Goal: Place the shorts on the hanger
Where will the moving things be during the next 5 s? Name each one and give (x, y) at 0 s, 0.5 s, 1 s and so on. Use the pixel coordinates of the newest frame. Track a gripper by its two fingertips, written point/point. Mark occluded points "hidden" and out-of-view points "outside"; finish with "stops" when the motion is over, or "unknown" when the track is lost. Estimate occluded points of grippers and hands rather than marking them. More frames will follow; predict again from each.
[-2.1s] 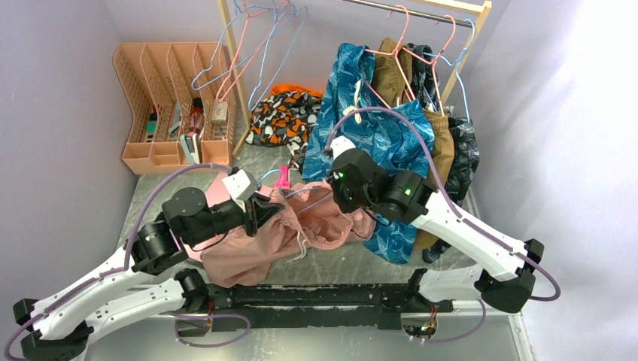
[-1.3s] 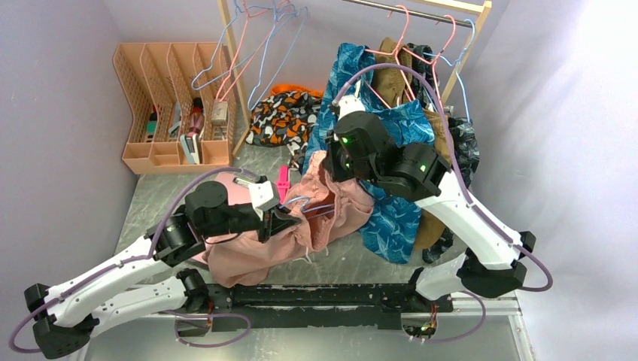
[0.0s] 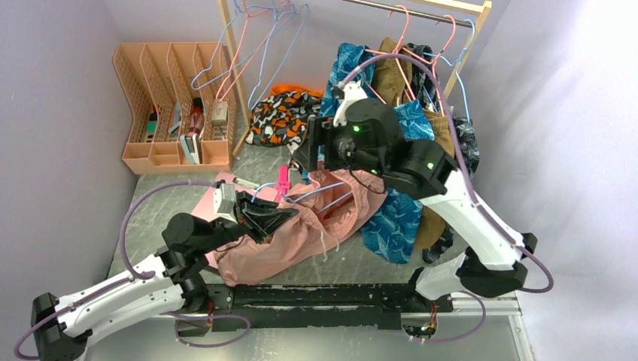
light blue wire hanger: (310, 200) (308, 201) (309, 201) (311, 201) (317, 198) (321, 194) stops
robot's left gripper: (296, 207)/(297, 208) (298, 205)/(299, 206) (298, 207)/(299, 208) (292, 203)/(294, 211) (275, 205)/(276, 208) (254, 192)/(266, 212) (246, 190)/(257, 207) (264, 193)/(273, 208) (273, 195)/(279, 209) (278, 200)/(278, 200) (250, 192)/(250, 193)
robot's right gripper: (295, 154)/(320, 149) (288, 180)/(301, 159) (277, 185)/(278, 180) (290, 178)/(290, 178) (304, 172)/(304, 172) (311, 164)/(311, 164) (316, 158)/(316, 158) (317, 157)/(317, 157) (315, 159)/(315, 159) (315, 161)/(315, 161) (328, 157)/(328, 157)

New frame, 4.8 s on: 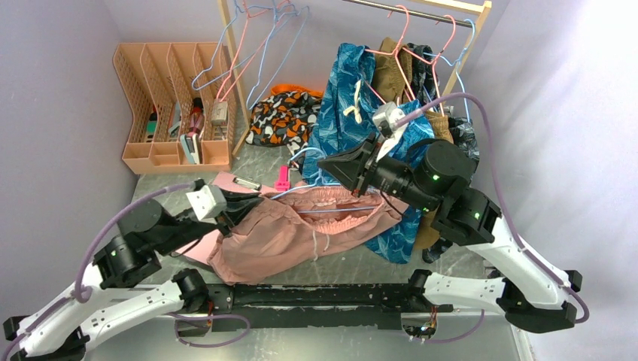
light blue wire hanger: (325, 194) (322, 188) (321, 191) (328, 192) (331, 193) (331, 192) (328, 194) (326, 195) (321, 196) (320, 198) (312, 193)
robot's left gripper: (263, 195)/(264, 196) (240, 189)/(240, 189) (228, 180)/(244, 203) (208, 191)/(224, 212) (235, 207)/(245, 224) (230, 207)/(230, 208) (215, 179)/(232, 202) (192, 163)/(216, 199) (298, 165)/(307, 203) (316, 182)/(317, 198) (312, 188)/(312, 188)
robot's right gripper: (319, 159)/(319, 159) (326, 155)/(326, 155) (326, 156)/(326, 156) (337, 156)/(337, 156) (341, 157)/(341, 157) (342, 156)/(342, 156) (338, 161)/(338, 161) (338, 159)/(338, 159) (324, 160)/(324, 160) (322, 165)/(322, 165) (323, 168)/(330, 157)

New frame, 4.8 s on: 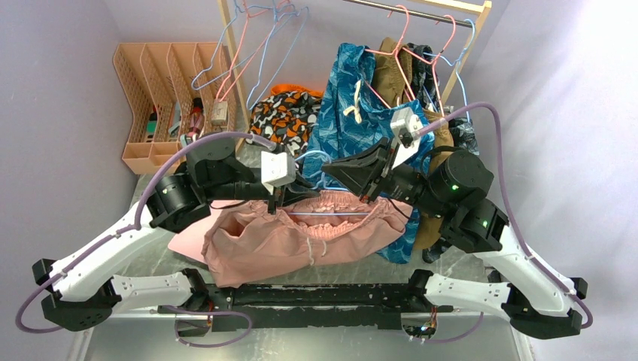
pink shorts: (297, 235) (286, 225) (282, 220) (281, 217) (278, 213) (274, 209) (278, 195) (285, 214) (290, 242) (292, 247) (294, 248)
light blue wire hanger: (320, 197) (292, 182) (287, 175) (286, 173) (280, 168) (273, 164) (236, 156) (254, 165) (292, 185) (296, 194) (298, 196)
robot's left gripper: (319, 191)/(319, 192) (289, 174)/(289, 175) (280, 167)/(281, 167) (281, 167)/(281, 167) (281, 166)/(281, 167) (278, 163)/(278, 163) (194, 143)/(194, 144) (269, 157)/(269, 157) (292, 179)/(292, 180) (299, 188)/(299, 189) (301, 189)/(301, 192)
robot's right gripper: (323, 164)/(323, 164) (344, 159)/(356, 150) (327, 164)/(341, 159) (329, 161)/(331, 161) (324, 162)/(324, 162) (311, 173)/(324, 163) (378, 185)/(379, 149) (379, 179)/(384, 143) (314, 187)/(322, 159) (303, 193)/(306, 173) (302, 188)/(302, 188)

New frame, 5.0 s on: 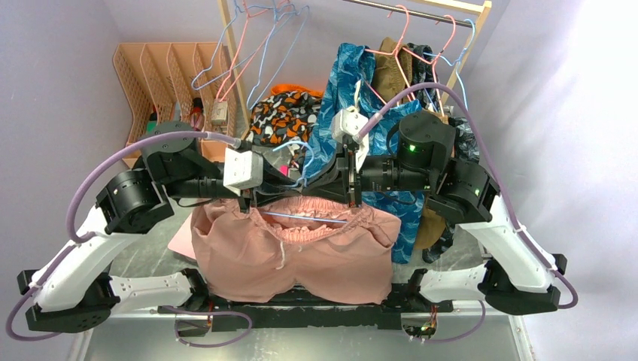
pink shorts: (294, 248) (298, 248) (298, 248) (296, 247) (298, 245) (290, 231) (284, 211) (287, 180) (299, 169) (295, 207) (324, 213)
light blue wire hanger: (298, 196) (307, 202) (303, 198) (303, 195) (306, 197) (328, 197) (309, 160) (322, 149) (350, 152) (318, 158) (326, 159)
robot's left gripper: (301, 187)/(301, 193) (286, 178)/(289, 206) (287, 188)/(287, 188) (288, 187)/(288, 187) (273, 162)/(280, 200) (83, 138)/(114, 201) (63, 122)/(103, 180) (92, 119)/(130, 172) (91, 120)/(129, 173) (139, 112)/(173, 163) (193, 115)/(220, 161)
robot's right gripper: (302, 189)/(302, 189) (310, 194)/(310, 194) (306, 193)/(306, 189) (295, 195)/(298, 179) (297, 187)/(297, 187) (344, 185)/(344, 185) (284, 152)/(284, 152) (379, 124)/(379, 124) (292, 135)/(292, 135) (316, 132)/(316, 132) (310, 134)/(310, 134)

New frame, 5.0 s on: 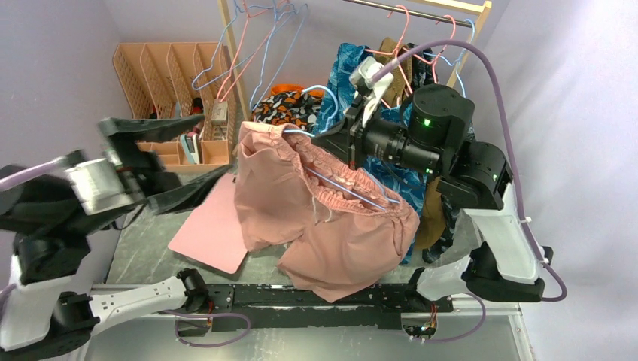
pink shorts: (327, 213) (345, 243) (342, 244) (339, 247) (338, 248) (337, 248) (334, 248) (333, 248) (330, 240) (322, 216) (322, 200)
light blue wire hanger: (328, 159) (340, 206) (337, 212) (334, 212) (333, 212) (330, 210) (326, 209) (324, 211) (324, 200) (327, 164) (329, 138)
robot's left gripper: (209, 116)/(234, 161) (288, 150)/(296, 191) (303, 172)/(303, 210) (314, 189)/(312, 209) (314, 196)/(314, 200) (312, 196)/(312, 197) (309, 195)/(309, 196) (306, 196)/(306, 196) (303, 179)/(304, 210) (153, 141)/(175, 213) (231, 136)/(244, 181)
robot's right gripper: (313, 137)/(313, 137) (325, 189)/(325, 189) (321, 196)/(321, 196) (318, 197)/(318, 197) (317, 197)/(317, 197) (316, 200)/(318, 194) (316, 202)/(319, 189) (312, 190)/(313, 189) (311, 190)/(311, 190) (344, 129)/(344, 129) (309, 115)/(309, 115)

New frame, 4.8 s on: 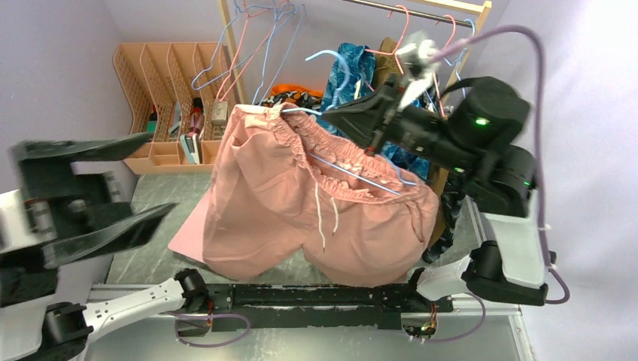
pink shorts: (316, 199) (337, 201) (337, 210) stops
light blue wire hanger: (329, 139) (328, 138) (326, 149) (326, 152) stops
robot's left gripper: (155, 134)/(177, 197) (279, 154)/(292, 162) (296, 164)/(308, 157) (307, 172)/(313, 168) (311, 172)/(313, 170) (295, 163)/(295, 163) (286, 162)/(293, 158) (267, 171)/(288, 173) (296, 198)/(305, 211) (312, 207)/(318, 223) (317, 199)/(326, 218)
robot's right gripper: (324, 111)/(324, 111) (315, 110)/(315, 110) (313, 126)/(313, 126) (314, 127)/(314, 127) (313, 131)/(313, 131) (316, 134)/(316, 134) (315, 137)/(315, 137) (321, 135)/(321, 135) stops

